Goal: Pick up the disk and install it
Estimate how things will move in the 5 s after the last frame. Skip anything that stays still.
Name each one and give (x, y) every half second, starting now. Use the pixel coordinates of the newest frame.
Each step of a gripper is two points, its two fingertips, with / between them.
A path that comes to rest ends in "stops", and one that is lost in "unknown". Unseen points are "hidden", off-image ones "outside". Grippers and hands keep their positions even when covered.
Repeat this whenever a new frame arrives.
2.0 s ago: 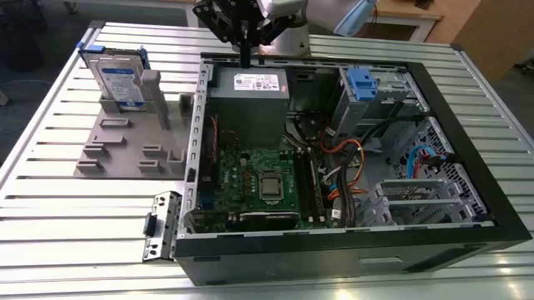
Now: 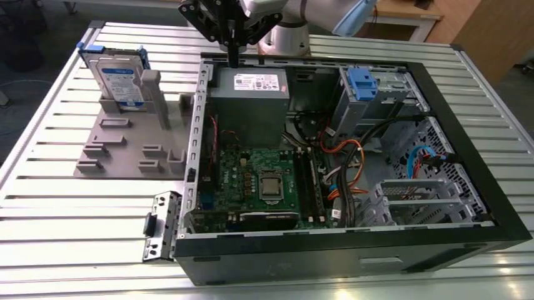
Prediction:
gripper: (237, 66)/(237, 66) (235, 66)/(235, 66) (233, 66)/(233, 66) (232, 66)/(231, 66) (230, 66)/(229, 66) (227, 66)/(227, 66) (224, 66)/(224, 66) (222, 66)/(221, 66) (219, 65)/(219, 65) (217, 65)/(216, 65) (214, 65)/(213, 65)

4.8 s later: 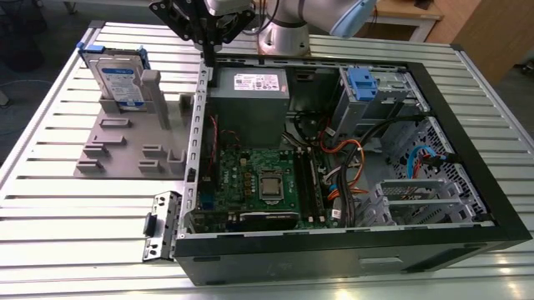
gripper: (215, 65)/(215, 65) (212, 65)/(211, 65) (208, 65)/(208, 65) (206, 65)/(206, 65) (204, 65)/(204, 65) (202, 65)/(202, 65) (199, 65)/(199, 65) (197, 65)/(197, 65) (195, 65)/(195, 65) stops

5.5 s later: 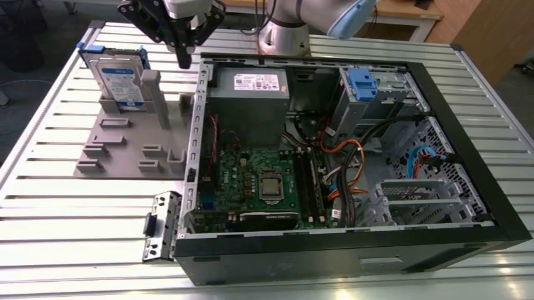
gripper: (190, 67)/(190, 67) (187, 67)/(187, 67) (182, 67)/(182, 67) (177, 66)/(177, 66) (174, 66)/(174, 66) (171, 67)/(171, 67) (169, 67)/(169, 67) (167, 67)/(167, 67) (165, 68)/(164, 68) (162, 68)/(162, 68) (159, 69)/(159, 69)

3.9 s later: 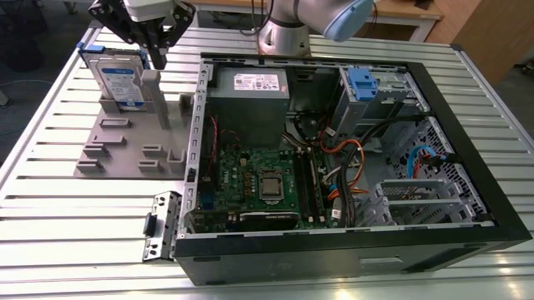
gripper: (165, 68)/(165, 68) (162, 68)/(162, 68) (160, 69)/(160, 69) (157, 69)/(157, 69) (155, 69)/(155, 69) (153, 69)/(152, 69) (150, 69)/(150, 69) (149, 69)/(149, 69) (147, 70)/(147, 70) stops

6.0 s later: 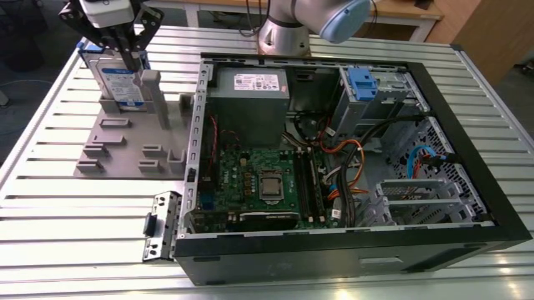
gripper: (139, 71)/(139, 71) (138, 71)/(138, 71) (136, 71)/(136, 71) (134, 71)/(134, 71) (132, 71)/(132, 71) (131, 72)/(130, 72) (129, 72)/(128, 72) (127, 70)/(126, 70) (123, 68)/(123, 68) (119, 64)/(119, 64) (116, 62)/(116, 62)

